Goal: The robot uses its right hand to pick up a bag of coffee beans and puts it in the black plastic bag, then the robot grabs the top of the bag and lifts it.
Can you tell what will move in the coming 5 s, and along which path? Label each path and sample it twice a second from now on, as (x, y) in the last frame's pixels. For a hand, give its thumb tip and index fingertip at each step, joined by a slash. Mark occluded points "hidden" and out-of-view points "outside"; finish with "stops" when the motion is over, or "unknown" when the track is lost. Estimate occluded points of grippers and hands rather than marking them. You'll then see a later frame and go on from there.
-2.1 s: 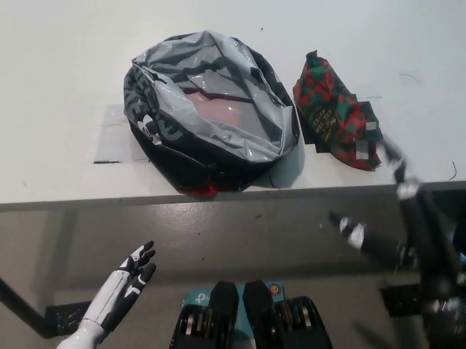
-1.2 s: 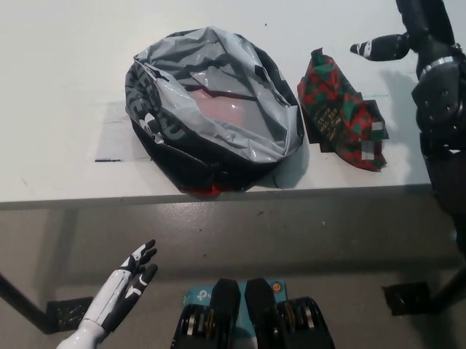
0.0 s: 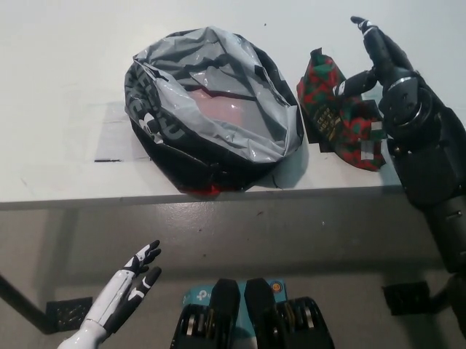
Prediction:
red and green coffee bag: (340, 113) (339, 113) (337, 113) (338, 112) (348, 111) (364, 97) (373, 63) (348, 11) (269, 0) (217, 38) (218, 74)
left robot hand: (159, 268)/(158, 241) (159, 268)/(159, 240) (160, 266)/(159, 238) (160, 263)/(160, 234) (161, 261)/(160, 233) (161, 262)/(160, 235) (161, 262)/(160, 235) (162, 260)/(161, 233) (163, 259)/(163, 232) (164, 258)/(164, 230) (166, 257)/(166, 229)
right robot hand: (334, 92)/(352, 19) (324, 112)/(350, 61) (314, 118)/(342, 84) (321, 112)/(346, 86) (341, 98)/(364, 89) (366, 77)/(384, 85) (385, 47)/(393, 58) (360, 8)/(373, 11) (283, 0)/(297, 0) (219, 13)/(238, 0) (209, 34)/(209, 7)

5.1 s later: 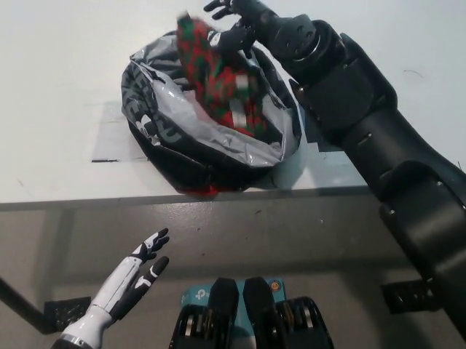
red and green coffee bag: (220, 81) (220, 109) (220, 109) (220, 109) (220, 109) (222, 111) (214, 113) (213, 114) (209, 103) (191, 81) (166, 69)
black plastic bag: (211, 112) (211, 113) (211, 113) (211, 113) (211, 113) (213, 116) (215, 106) (217, 99) (213, 86) (193, 59) (169, 45)
left robot hand: (167, 257)/(167, 229) (169, 255)/(169, 226) (170, 255)/(170, 225) (172, 255)/(172, 225) (175, 254)/(175, 224) (175, 250)/(175, 220) (176, 248)/(175, 218) (176, 247)/(175, 218) (176, 246)/(176, 217) (179, 243)/(178, 213) (181, 244)/(182, 214)
right robot hand: (210, 39)/(205, 9) (211, 11)/(213, 0) (225, 51)/(232, 12) (252, 101)/(253, 38) (254, 115)/(253, 56) (265, 96)/(263, 67) (269, 56)/(271, 27) (276, 33)/(281, 11) (261, 18)/(269, 9) (217, 0)/(228, 0) (195, 0)/(207, 0)

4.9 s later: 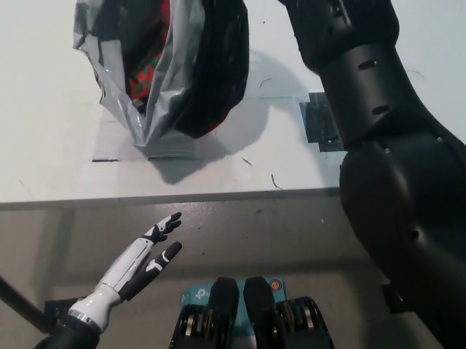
red and green coffee bag: (159, 73) (197, 55) (153, 91) (144, 95) (163, 96) (165, 101) stops
black plastic bag: (162, 49) (197, 29) (153, 67) (135, 66) (160, 64) (179, 73) (184, 74) stops
left robot hand: (180, 244)/(181, 214) (185, 247)/(186, 217) (196, 252)/(197, 222) (210, 252)/(211, 219) (216, 251)/(217, 217) (219, 250)/(220, 216) (221, 251)/(221, 218) (222, 254)/(221, 222) (218, 254)/(217, 225) (215, 252)/(213, 225) (198, 255)/(197, 231)
right robot hand: (195, 0)/(208, 0) (194, 0)/(205, 0) (149, 0)/(160, 0) (129, 0)/(141, 0) (166, 4)/(176, 0) (243, 28)/(248, 0) outside outside (422, 0)/(441, 0) (367, 180)/(388, 108) (345, 279)/(371, 200)

